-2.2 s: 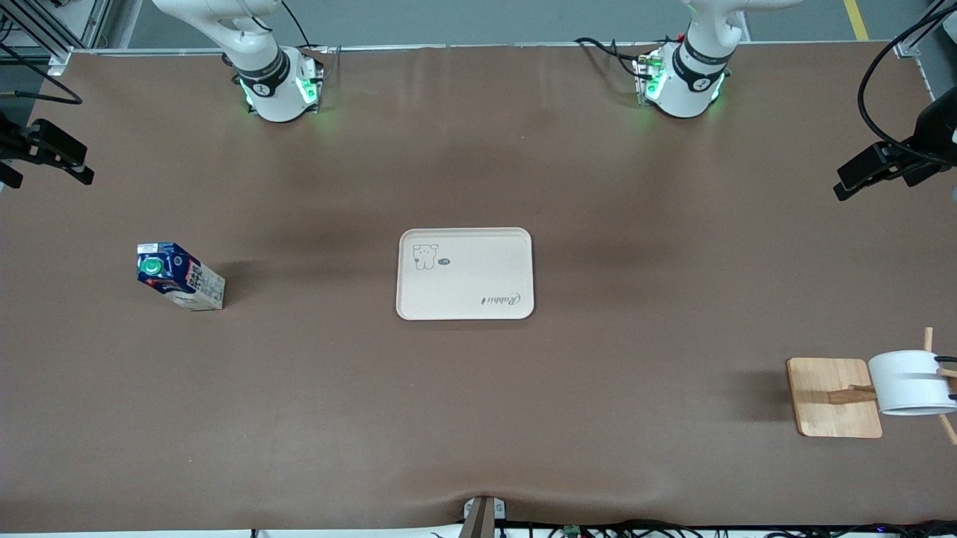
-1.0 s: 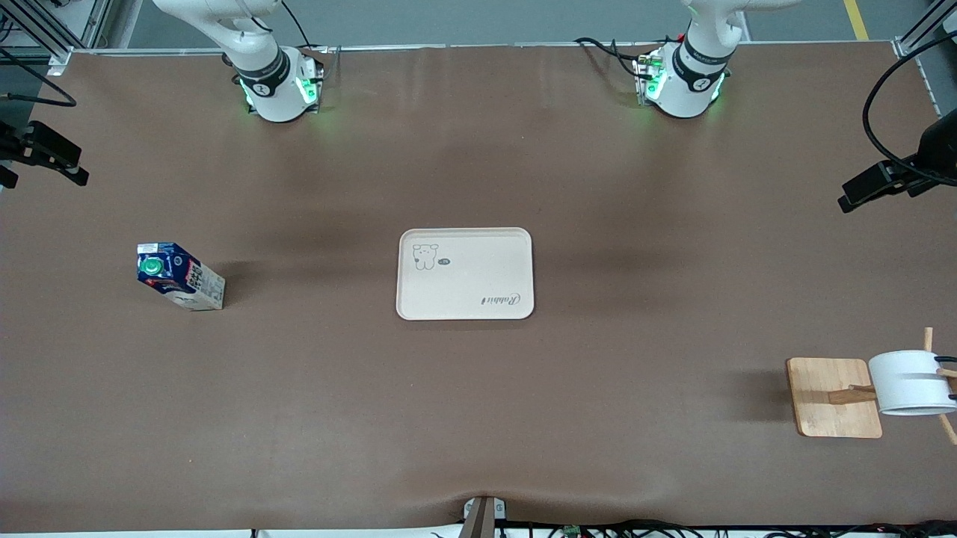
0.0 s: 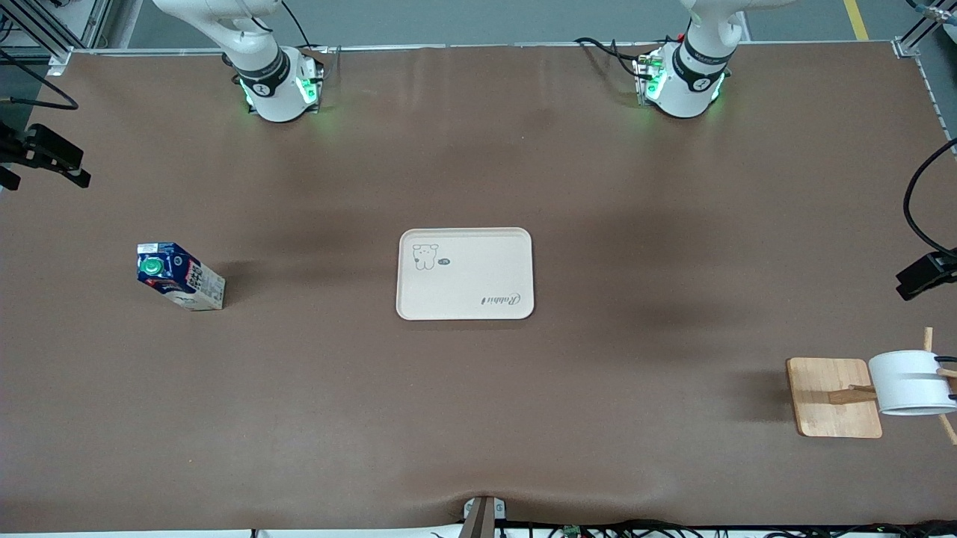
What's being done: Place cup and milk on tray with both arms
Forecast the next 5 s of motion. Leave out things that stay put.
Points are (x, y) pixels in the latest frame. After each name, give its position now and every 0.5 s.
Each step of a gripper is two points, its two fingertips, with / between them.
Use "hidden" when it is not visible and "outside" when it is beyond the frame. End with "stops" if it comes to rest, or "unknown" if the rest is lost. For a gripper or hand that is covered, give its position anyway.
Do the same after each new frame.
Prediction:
blue and white milk carton: (182, 276) (182, 276) (182, 276) (182, 276) (182, 276) (183, 276) (186, 274) (188, 272) (266, 260) (347, 248) (405, 249)
robot's left gripper: (900, 294)/outside outside (952, 359)/outside (945, 352)/outside (943, 354)/outside (940, 360)/outside (940, 361)/outside (938, 364)/outside (935, 367)/outside (939, 367)/(956, 365) (940, 369)/(952, 368)
robot's right gripper: (19, 184)/(85, 182) (19, 184)/(85, 182) (22, 186)/(87, 184) (71, 229)/(127, 227) (83, 260)/(133, 256) (102, 262)/(149, 258) (128, 268)/(171, 264) (148, 262)/(179, 258) (188, 241)/(223, 237) (307, 222)/(341, 218) (389, 243)/(421, 239)

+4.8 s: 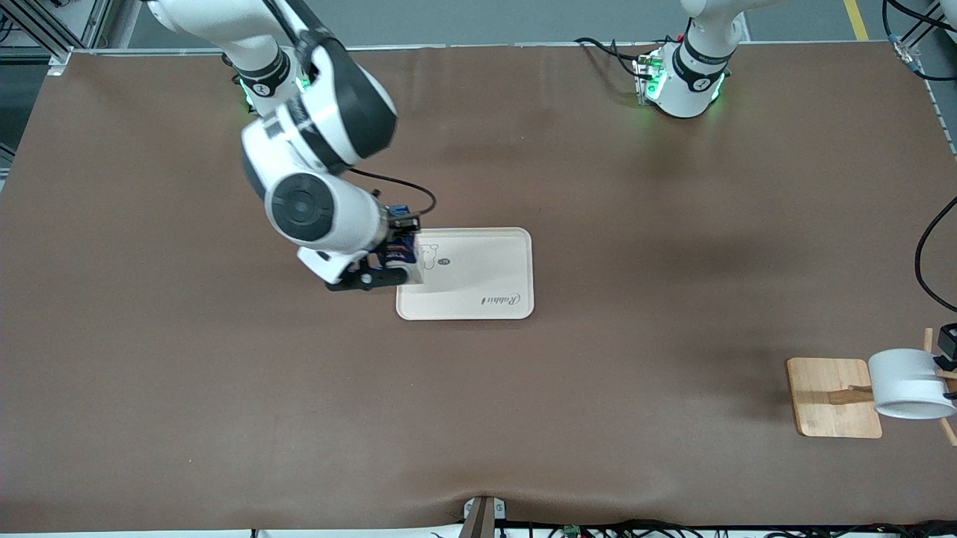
blue and white milk carton: (399, 245) (414, 255) (427, 259) (419, 259) stops
white cup with black handle: (911, 384) (908, 384) (908, 384) (908, 385) (905, 381) (887, 381) (834, 375) (723, 358) (612, 349) (536, 324) (499, 288)
robot's left gripper: (940, 368)/(955, 366) (941, 370)/(953, 369) (941, 372)/(953, 370) (942, 373)/(954, 372) (944, 369)/(955, 367) (926, 370)/(936, 369) (877, 363)/(886, 361) (762, 349)/(771, 349) (643, 344)/(652, 347) (565, 308)/(573, 312) (525, 275)/(532, 279)
robot's right gripper: (374, 233)/(407, 229) (392, 247)/(423, 244) (410, 249)/(440, 245) (400, 249)/(430, 246) (391, 249)/(435, 245) (382, 254)/(429, 250) (308, 258)/(361, 259) (179, 218)/(234, 227) (89, 177)/(151, 189) (62, 183)/(126, 186) (52, 178)/(115, 179)

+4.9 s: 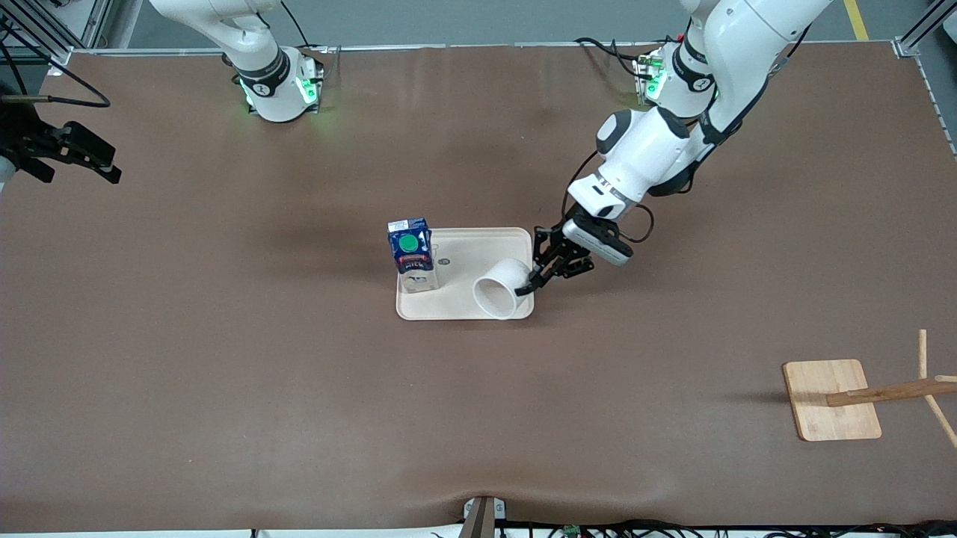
white cup with black handle: (502, 288) (486, 287) (499, 291) (513, 294) (519, 283) (512, 269) (496, 260) (487, 264) (484, 267) (491, 267) (492, 267)
robot's left gripper: (531, 280)/(539, 284) (513, 281)/(520, 286) (521, 297)/(527, 303) (533, 297)/(539, 304) (539, 292)/(542, 300) (532, 282)/(533, 291) (514, 274)/(514, 282) (508, 280)/(508, 288) (502, 280)/(501, 289) (517, 271)/(514, 306) (530, 279)/(529, 316)

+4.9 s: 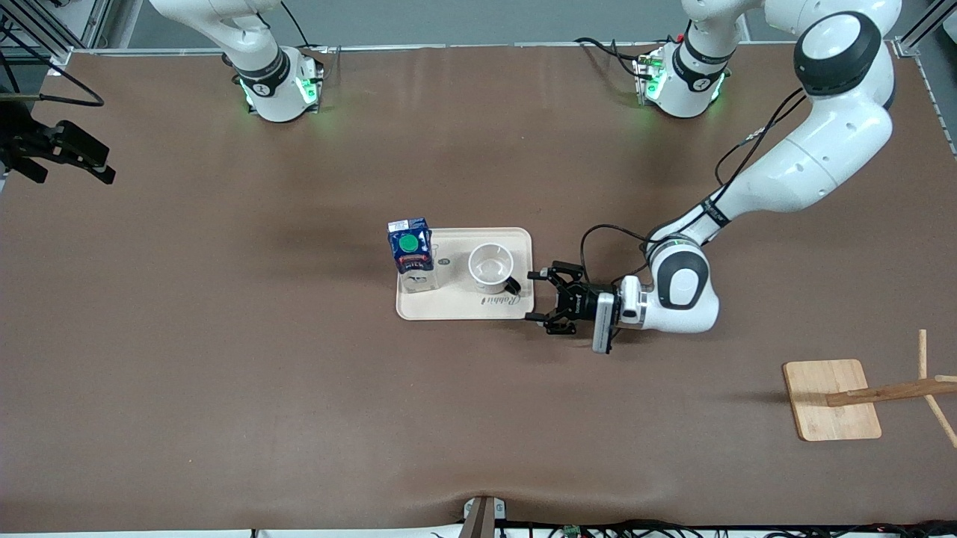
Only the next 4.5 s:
robot's left gripper: (527, 276)/(524, 313) (552, 294)/(557, 325) (580, 306)/(604, 321) (649, 310)/(686, 316) (787, 281)/(839, 281) (843, 260)/(906, 255) (850, 212)/(920, 202) (824, 172)/(890, 165) stops

